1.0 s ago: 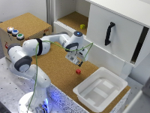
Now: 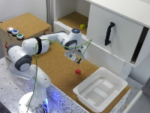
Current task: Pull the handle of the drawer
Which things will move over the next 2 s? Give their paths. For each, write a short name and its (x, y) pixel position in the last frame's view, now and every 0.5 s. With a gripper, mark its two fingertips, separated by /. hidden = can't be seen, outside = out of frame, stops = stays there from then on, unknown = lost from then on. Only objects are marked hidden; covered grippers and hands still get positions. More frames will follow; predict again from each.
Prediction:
gripper: (81, 59)/(75, 55) (73, 52)/(67, 48) (62, 47)/(56, 43) (56, 44)/(49, 40) (51, 44)/(45, 38)

